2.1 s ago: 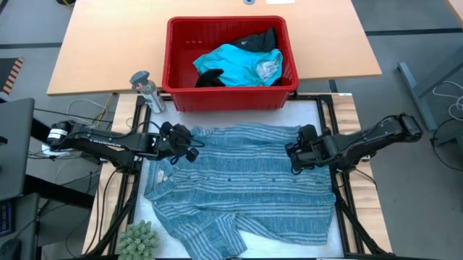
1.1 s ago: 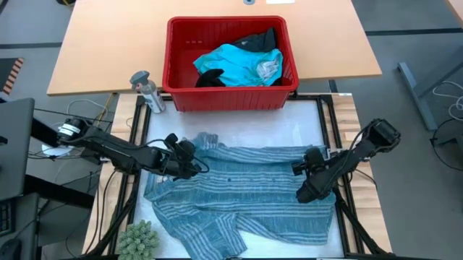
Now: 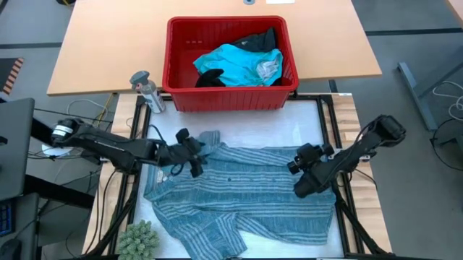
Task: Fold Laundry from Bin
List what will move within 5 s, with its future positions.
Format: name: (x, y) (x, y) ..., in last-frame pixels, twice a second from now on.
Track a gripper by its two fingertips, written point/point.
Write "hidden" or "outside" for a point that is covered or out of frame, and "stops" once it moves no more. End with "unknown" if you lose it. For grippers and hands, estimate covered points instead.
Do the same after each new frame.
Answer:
left gripper: (207, 156)/(203, 143) (205, 147)/(200, 135) (198, 147)/(190, 137) (198, 147)/(193, 137) (201, 146)/(197, 139) (203, 147)/(201, 145) (199, 167)/(198, 165) (198, 168)/(197, 166) (198, 170)/(197, 168) (196, 171)/(196, 169) (195, 174)/(195, 167)

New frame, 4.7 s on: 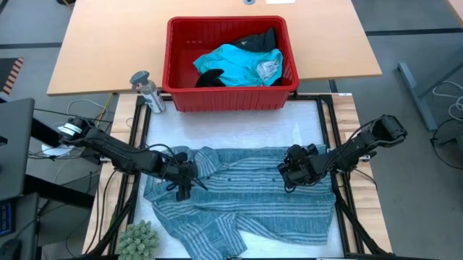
left gripper: (195, 172)/(195, 169) (195, 176)/(195, 166) (194, 169)/(191, 157) (195, 161)/(191, 149) (198, 152)/(195, 142) (202, 152)/(200, 144) (205, 153)/(204, 151) (212, 172)/(213, 169) (213, 190)/(214, 186) (198, 176)/(196, 163) (192, 168)/(194, 157)

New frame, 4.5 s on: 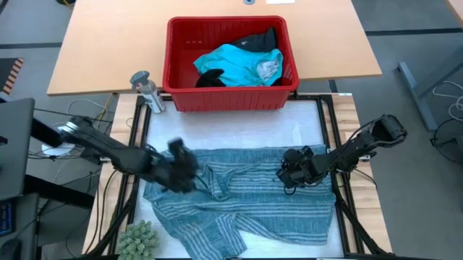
left gripper: (198, 176)/(196, 163) (192, 168)/(194, 157) (187, 160)/(192, 151) (186, 159)/(192, 151) (188, 157)/(190, 154) (187, 169)/(188, 167) (183, 177)/(185, 175) (179, 180)/(181, 178) (182, 181)/(183, 178) (180, 178)/(181, 176) (179, 169)/(177, 162)
right gripper: (295, 153)/(308, 149) (295, 153)/(308, 149) (295, 153)/(308, 149) (295, 153)/(308, 149) (295, 153)/(308, 149) (295, 153)/(308, 149) (280, 154)/(290, 149) (255, 155)/(259, 148) (242, 156)/(245, 149) (233, 155)/(235, 150) (233, 152)/(234, 149)

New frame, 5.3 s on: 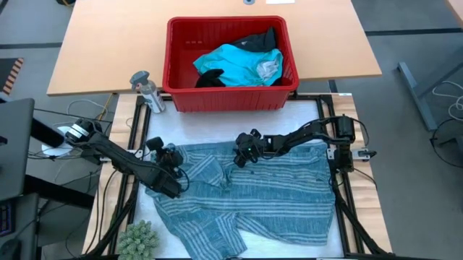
left gripper: (181, 160)/(174, 149) (167, 154)/(159, 144) (173, 137)/(163, 131) (170, 138)/(161, 132) (169, 140)/(159, 135) (171, 144)/(160, 141) (171, 147)/(161, 145) (172, 149)/(161, 147) (173, 150)/(162, 148) (171, 150)/(163, 148) (170, 149)/(166, 149)
right gripper: (234, 152)/(235, 149) (234, 152)/(235, 149) (234, 152)/(235, 149) (234, 152)/(235, 149) (234, 152)/(235, 150) (234, 153)/(235, 150) (234, 153)/(235, 150) (234, 153)/(235, 150) (234, 153)/(235, 150) (220, 148)/(222, 143) (194, 150)/(197, 144)

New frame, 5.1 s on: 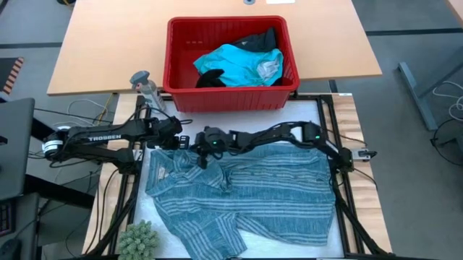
left gripper: (170, 149)/(167, 149) (170, 149)/(168, 149) (169, 151)/(167, 149) (167, 153)/(163, 150) (172, 151)/(166, 147) (174, 151)/(168, 147) (170, 153)/(165, 149) (174, 154)/(170, 150) (179, 155)/(176, 150) stops

